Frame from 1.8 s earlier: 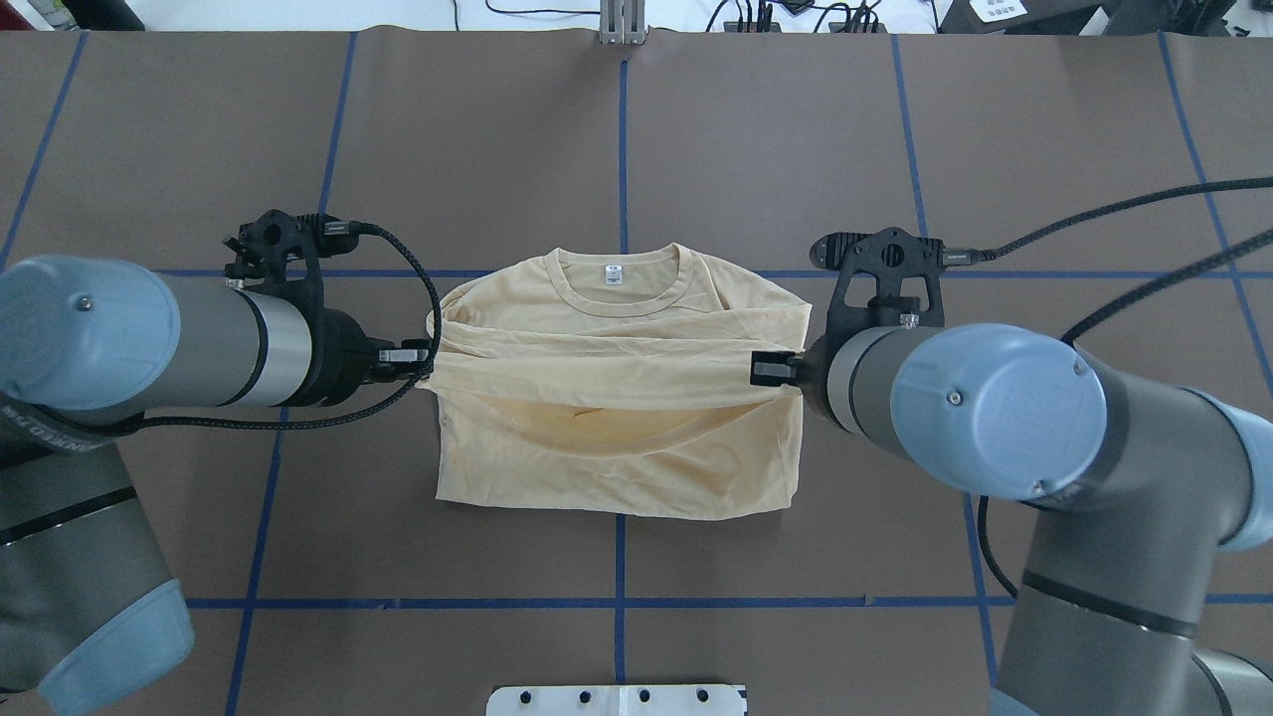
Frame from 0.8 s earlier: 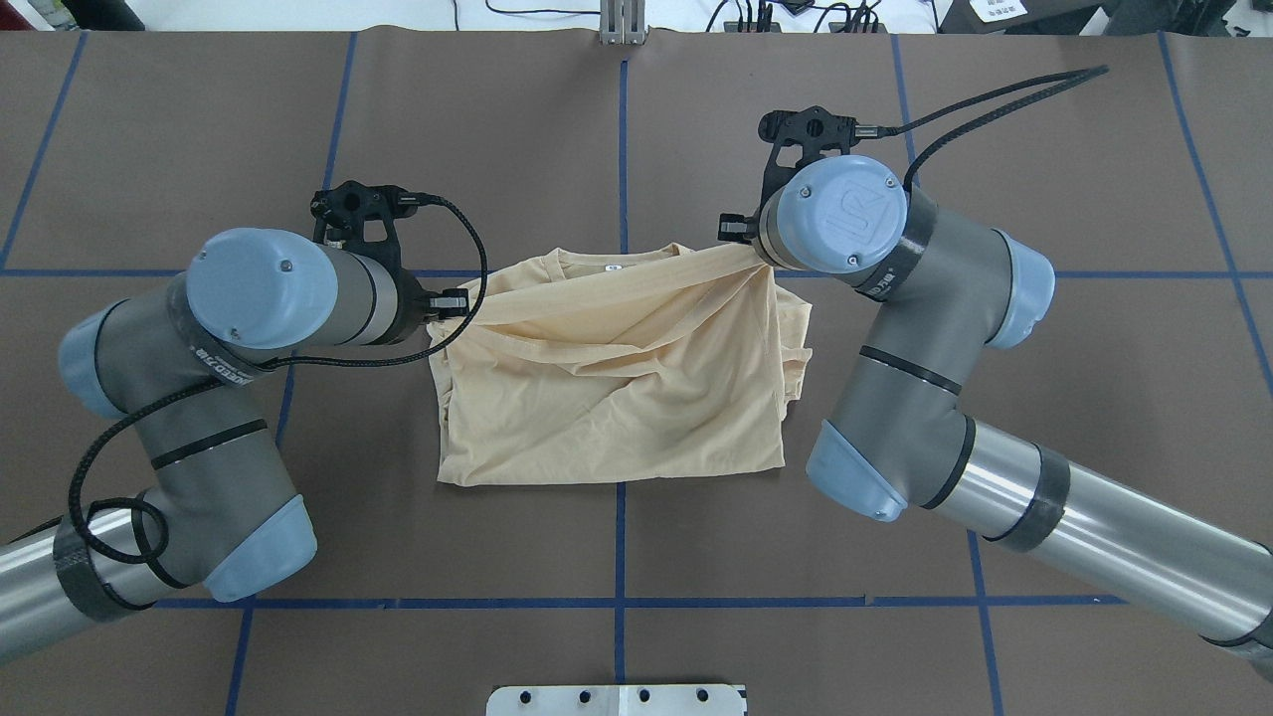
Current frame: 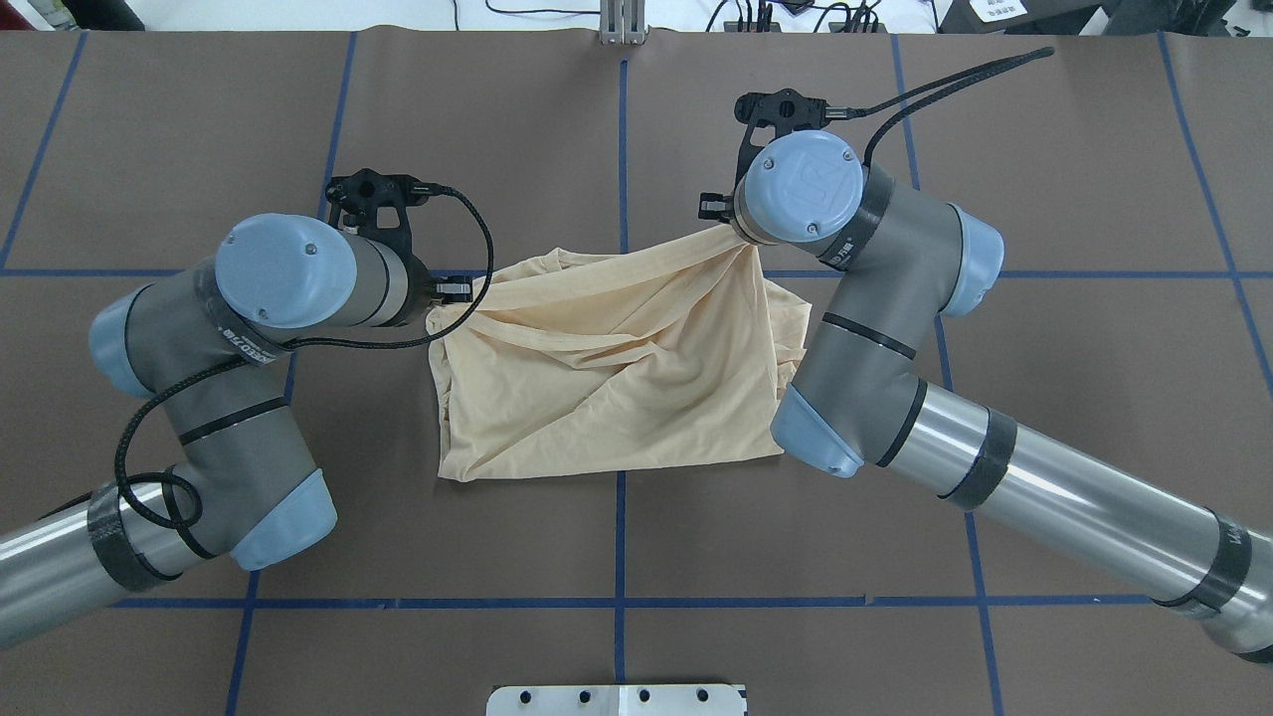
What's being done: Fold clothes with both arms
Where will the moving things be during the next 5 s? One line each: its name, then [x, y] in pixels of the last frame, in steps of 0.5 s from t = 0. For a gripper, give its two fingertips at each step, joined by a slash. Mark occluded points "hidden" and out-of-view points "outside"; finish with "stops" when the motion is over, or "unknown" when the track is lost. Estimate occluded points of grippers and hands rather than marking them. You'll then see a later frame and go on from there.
cream long-sleeved shirt: [617, 362] [615, 359] [615, 360] [616, 362] [617, 364] [617, 364] [617, 364] [617, 364] [602, 352] [538, 323] [525, 303]
robot's left gripper: [440, 294]/[442, 294] [428, 273]/[430, 273] [414, 268]/[458, 271] [398, 292]/[471, 301] [401, 372]/[468, 385] [430, 435]/[490, 449] [458, 454]/[478, 460] [464, 458]/[465, 458] [425, 394]/[426, 394] [362, 249]/[363, 250] [412, 149]/[414, 149]
robot's right gripper: [747, 219]/[748, 219] [745, 215]/[746, 215] [735, 200]/[766, 202] [759, 186]/[835, 185] [790, 195]/[865, 190] stops

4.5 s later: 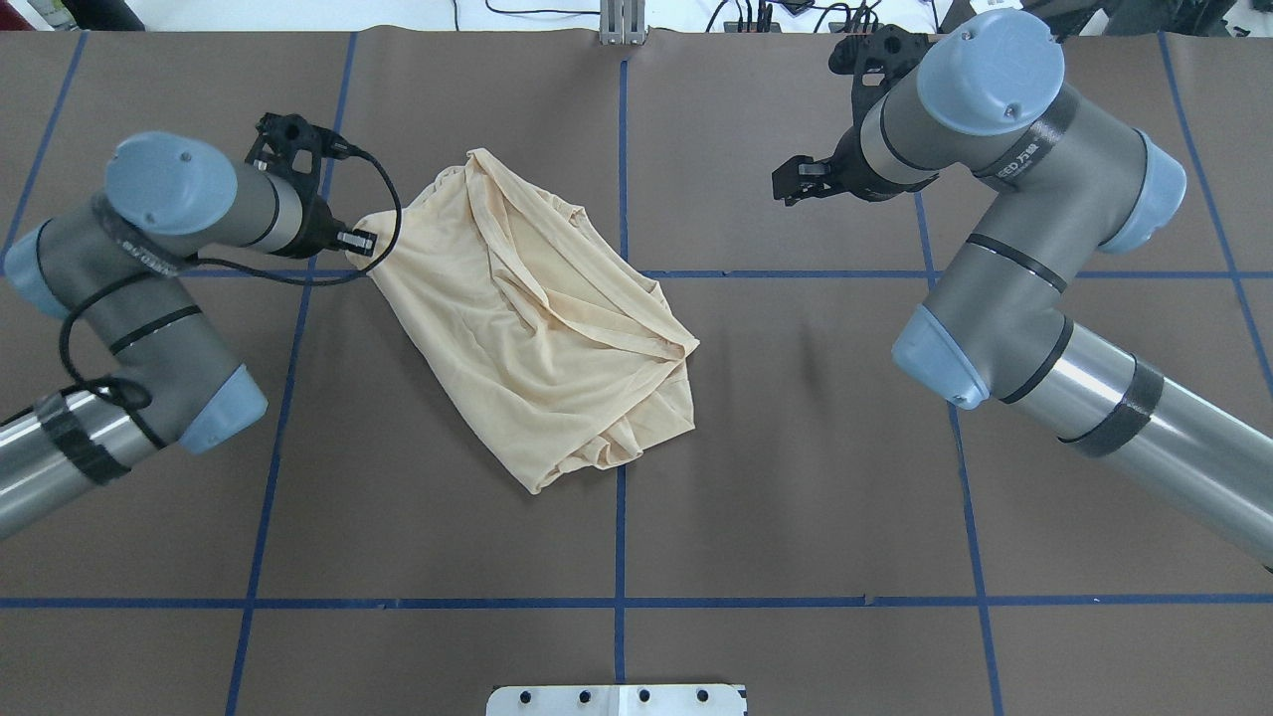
cream long-sleeved shirt: [537, 322] [524, 303] [512, 284] [509, 280] [509, 280] [509, 280] [509, 280] [509, 280] [513, 282] [515, 282] [543, 293]
robot's left gripper: [362, 247]/[363, 247] [413, 148]/[414, 148] [354, 106]/[382, 116] [271, 110]/[332, 136] [264, 114]/[325, 141] stops
robot's right gripper: [789, 198]/[864, 194] [786, 200]/[862, 195] [741, 218]/[816, 218] [622, 234]/[694, 244] [597, 271]/[649, 277] [603, 291]/[643, 296] [606, 301]/[638, 305] [623, 307]/[623, 307] [636, 308]/[636, 308] [639, 306]/[639, 306] [676, 317]/[676, 317]

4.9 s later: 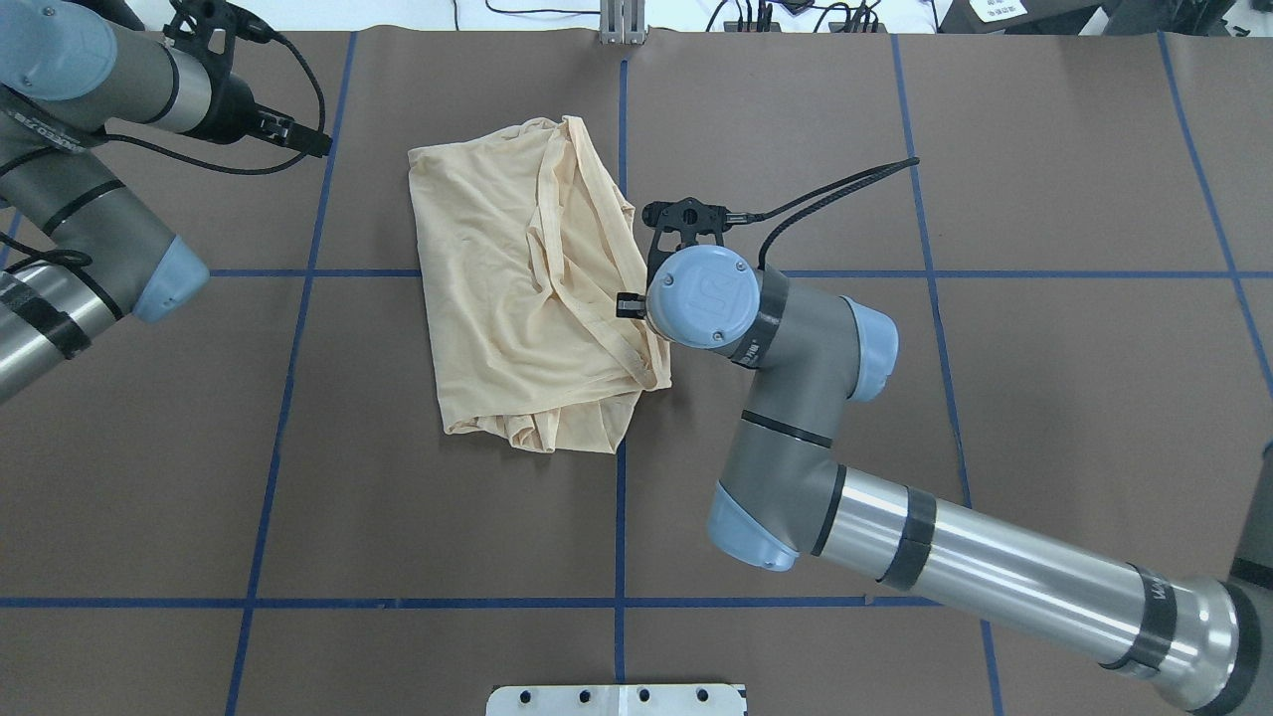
cream long-sleeved shirt: [537, 290] [575, 309] [599, 333] [607, 342] stops
robot's right gripper: [665, 313]/[665, 313] [704, 346]/[704, 346] [724, 393]/[724, 393] [723, 397]/[725, 397] [638, 350]/[692, 349] [609, 349]/[678, 345] [629, 364]/[679, 357] [623, 384]/[668, 373] [624, 396]/[664, 385] [646, 388]/[646, 388] [654, 377]/[654, 377]

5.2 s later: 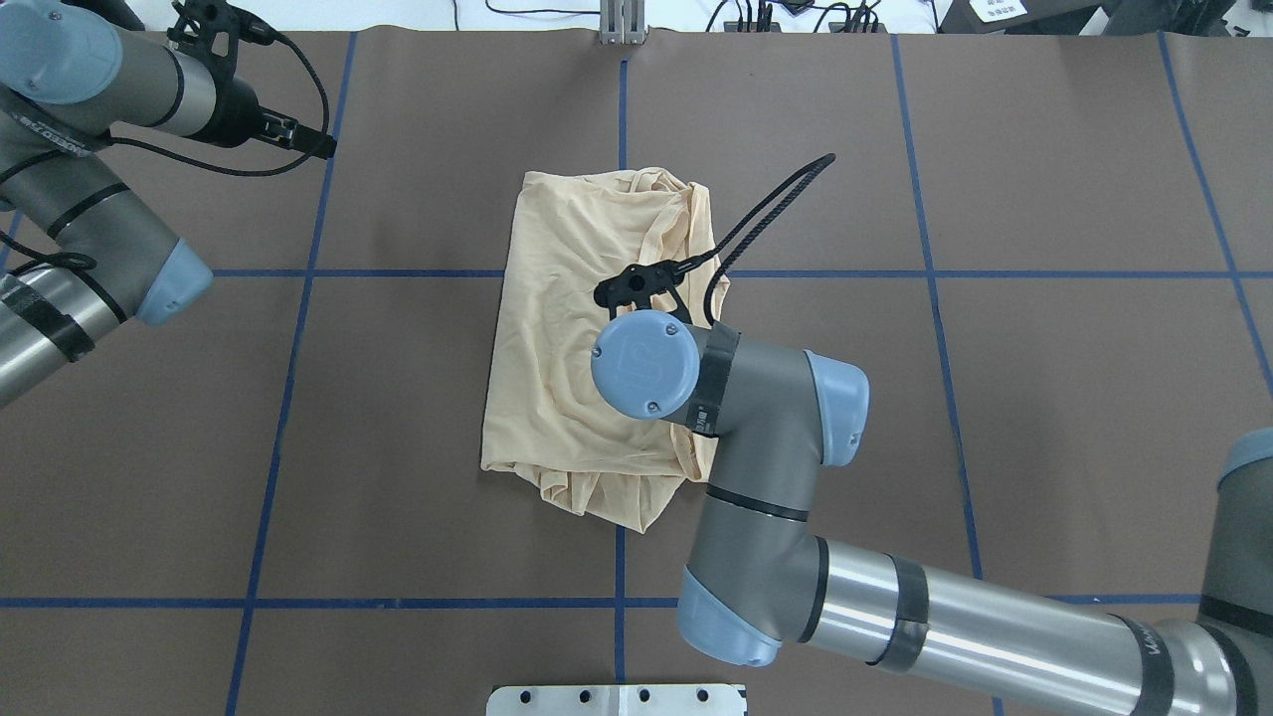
robot's left gripper: [273, 126]/[333, 150] [274, 128]/[334, 150] [274, 128]/[335, 150] [286, 125]/[349, 143] [370, 224]/[434, 237] [433, 360]/[500, 366] [461, 426]/[526, 430] [477, 452]/[531, 455] [512, 470]/[525, 470] [522, 474]/[525, 474] [524, 474]/[527, 474]
robot's right gripper: [683, 377]/[684, 377] [760, 400]/[760, 400] [751, 411]/[770, 406] [696, 375]/[772, 363] [689, 366]/[769, 363] [694, 366]/[773, 364] [693, 366]/[773, 363] [694, 366]/[773, 365] [693, 367]/[773, 367] [682, 380]/[757, 390] [661, 405]/[726, 425]

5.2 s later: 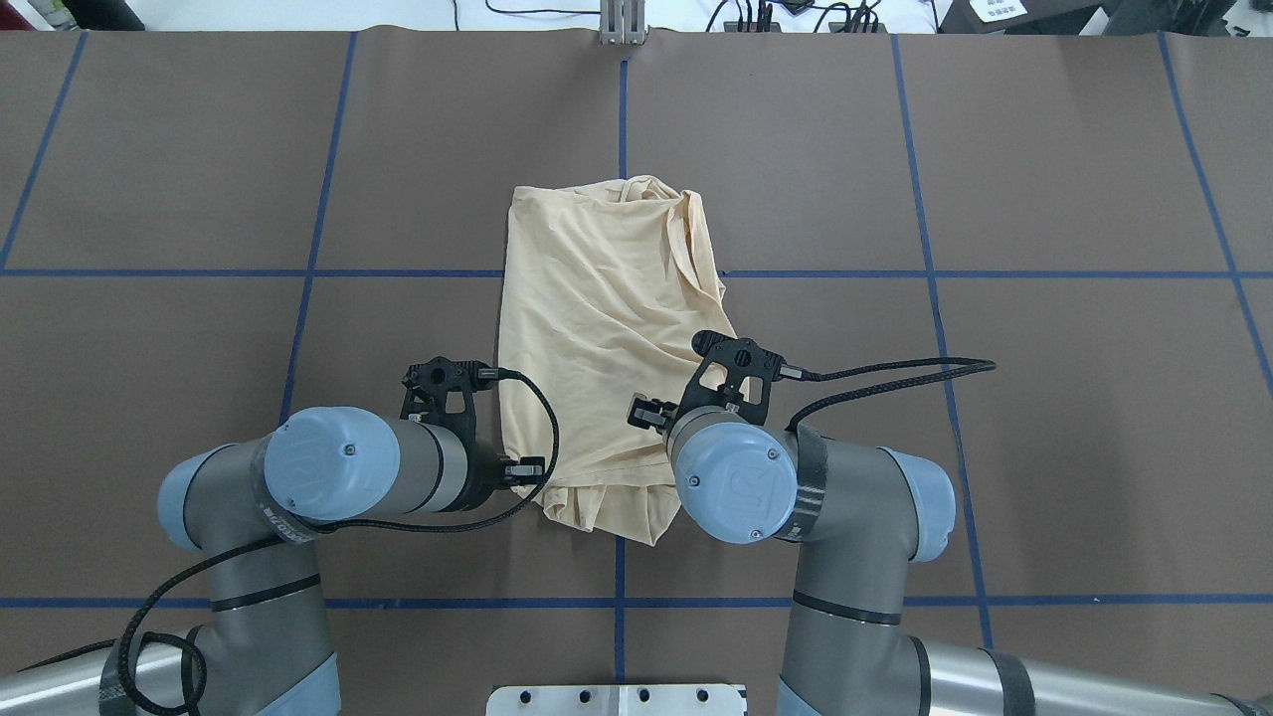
cream long-sleeved shirt: [615, 356] [615, 356] [616, 359] [630, 397] [644, 435] [656, 471] [649, 471] [644, 426] [645, 405] [647, 393] [648, 385]
robot's left gripper: [524, 474]/[527, 474] [524, 474]/[528, 474] [525, 474]/[529, 474] [527, 473]/[531, 473] [547, 491]/[550, 491] [564, 580]/[568, 580] [549, 559]/[553, 559] [552, 474]/[556, 474] [552, 389]/[556, 389] [549, 332]/[553, 332] [525, 296]/[553, 294]
robot's right gripper: [656, 410]/[718, 431] [659, 418]/[720, 438] [660, 427]/[700, 441] [680, 432]/[684, 433] [699, 473]/[702, 474] [714, 545]/[718, 546] [720, 493]/[724, 494] [718, 413]/[721, 414] [706, 369]/[710, 369] [693, 325]/[698, 327] [682, 271]/[726, 279]

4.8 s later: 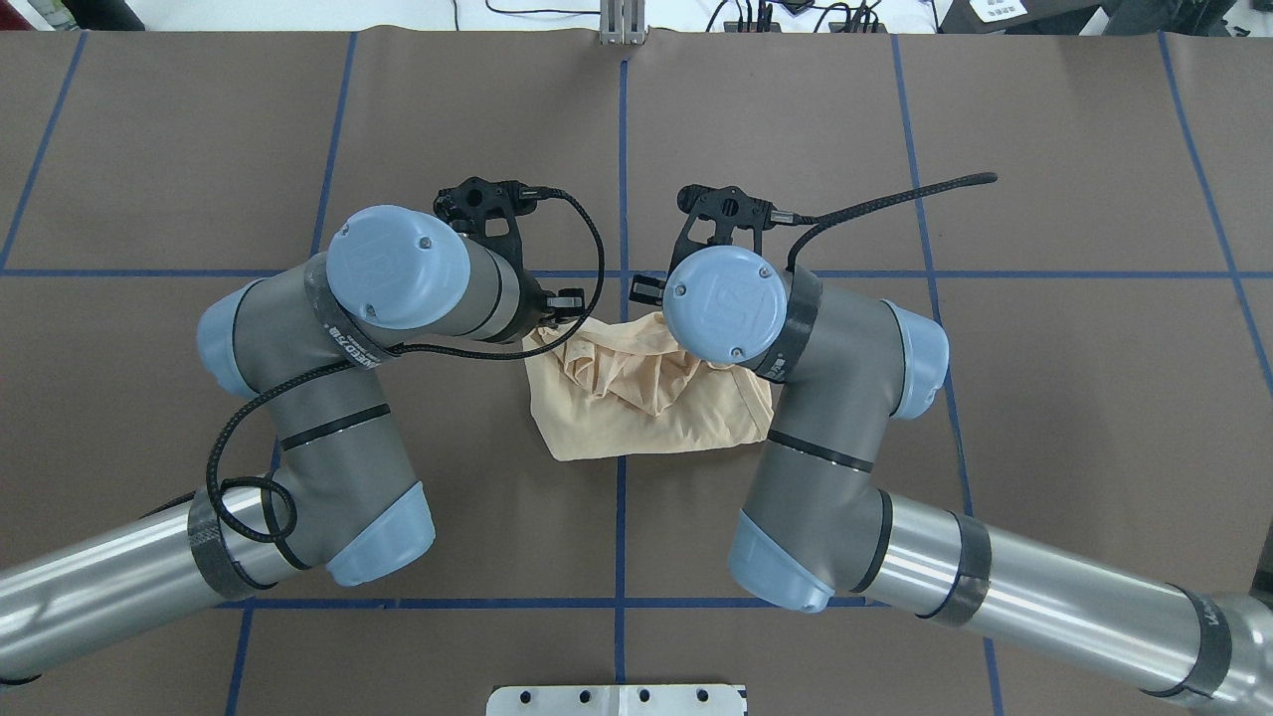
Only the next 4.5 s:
robot's left gripper: [544, 316]/[553, 315] [465, 260]/[528, 264] [283, 201]/[365, 232] outside/[51, 163] outside outside outside outside outside outside
robot's right gripper: [683, 299]/[701, 303] [710, 229]/[786, 240] [895, 197]/[979, 196] [1201, 216]/outside outside outside outside outside stops

